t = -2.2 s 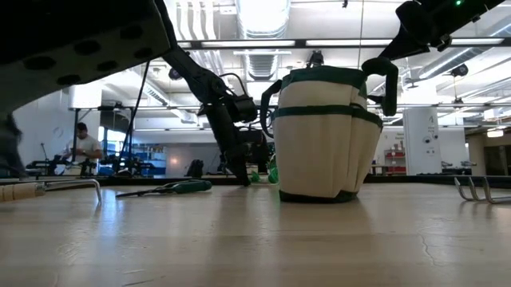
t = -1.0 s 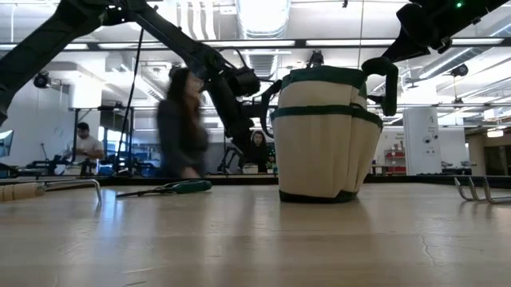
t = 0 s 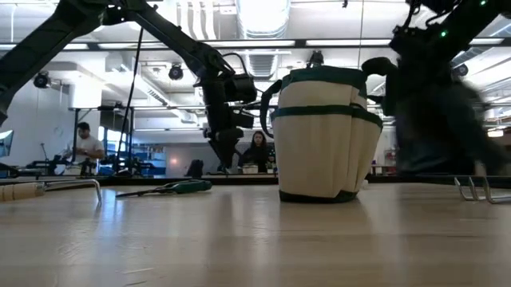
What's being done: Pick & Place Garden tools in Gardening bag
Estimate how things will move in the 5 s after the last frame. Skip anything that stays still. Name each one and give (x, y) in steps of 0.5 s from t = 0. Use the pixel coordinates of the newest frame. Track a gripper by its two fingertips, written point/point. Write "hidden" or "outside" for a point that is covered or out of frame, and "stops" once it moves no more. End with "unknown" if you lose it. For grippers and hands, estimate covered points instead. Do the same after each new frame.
robot's left gripper: (224, 165)/(227, 167) (212, 167)/(215, 169) (210, 167)/(213, 169) (210, 167)/(213, 169) (210, 167)/(213, 169) stops
robot's right gripper: (387, 101)/(389, 102) (390, 133)/(392, 134) (374, 158)/(375, 159) (355, 156)/(355, 156) (360, 166)/(358, 166) (355, 165)/(348, 161) (353, 172)/(347, 168) (344, 187)/(338, 182) (345, 186)/(341, 184) (348, 165)/(344, 163) (348, 117)/(345, 115)

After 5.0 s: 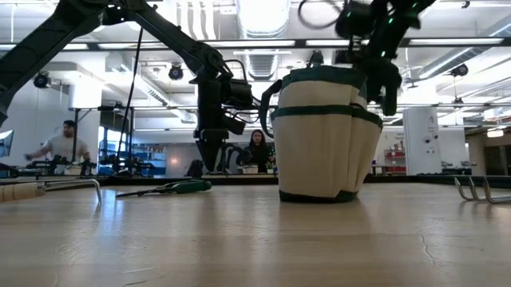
green spray bottle: hidden (343, 48) (345, 26) (338, 26) (333, 29) (330, 34) (330, 47) (333, 56) (334, 59) (331, 61) (325, 63)
robot's left gripper: (207, 167)/(209, 170) (208, 167)/(210, 170) (212, 168)/(216, 169) (213, 168)/(216, 169) (215, 168)/(218, 169) stops
robot's right gripper: (348, 117)/(345, 115) (354, 74)/(353, 73) (356, 55)/(353, 50) (358, 31)/(355, 21) (348, 38)/(342, 27) (343, 40)/(335, 28) (339, 53)/(330, 41) (338, 63)/(328, 52) (335, 68)/(325, 57) (323, 52)/(312, 40) (326, 67)/(315, 56)

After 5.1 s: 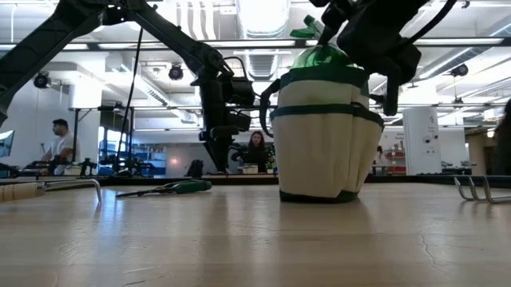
green spray bottle: (324, 63) (324, 66) (322, 73) (322, 76) (319, 83) (314, 93) (309, 104) stops
robot's left gripper: (218, 167)/(222, 169) (218, 167)/(222, 169) (218, 167)/(222, 169) (219, 167)/(222, 169) (219, 167)/(223, 168) (220, 167)/(223, 168) (220, 167)/(224, 168) (220, 167)/(224, 168) (221, 167)/(225, 168) (233, 155)/(239, 155) (250, 62)/(256, 55)
robot's right gripper: (326, 67)/(315, 57) (326, 69)/(314, 58) (326, 70)/(310, 53) (332, 69)/(313, 49) (339, 59)/(323, 37) outside outside outside outside outside outside

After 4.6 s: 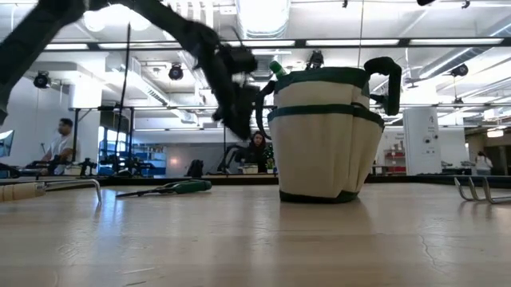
robot's left gripper: (244, 139)/(251, 138) (240, 49)/(246, 41) (191, 40)/(193, 28) (181, 64)/(181, 53) (189, 66)/(186, 54) (190, 87)/(187, 78) stops
robot's right gripper: outside outside outside outside outside (419, 7)/(410, 13) (437, 27)/(431, 32) (478, 70)/(471, 76) (497, 98)/(491, 102) outside outside

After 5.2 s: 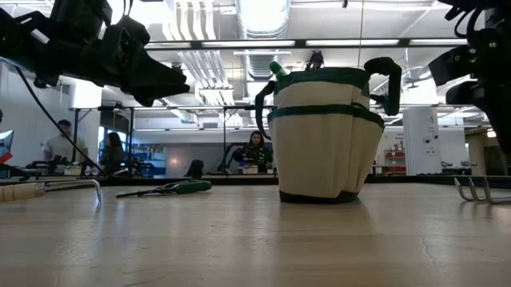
wooden-handled hand rake: (501, 192) (501, 192) (501, 191) (502, 191) (503, 191) (502, 187) (501, 176) (499, 165) (493, 132) (481, 68) (467, 12)
robot's right gripper: outside outside outside outside outside outside outside outside outside (491, 67)/(483, 73) outside

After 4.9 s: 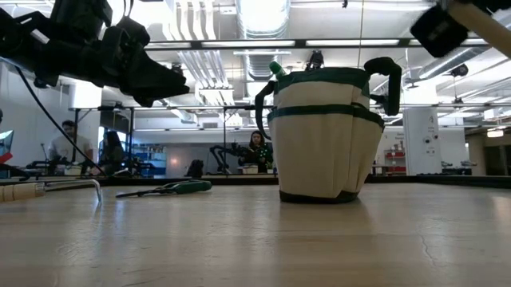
wooden-handled hand rake: (471, 16) (446, 4) (411, 2) (375, 2) (345, 5) (316, 8) (304, 22) (299, 36) (297, 50) (297, 65) (297, 80)
robot's right gripper: (460, 3)/(451, 12) outside outside outside outside outside outside/(295, 3) (294, 18)/(290, 23) (292, 45)/(288, 49) (293, 56)/(289, 60) (290, 78)/(287, 82)

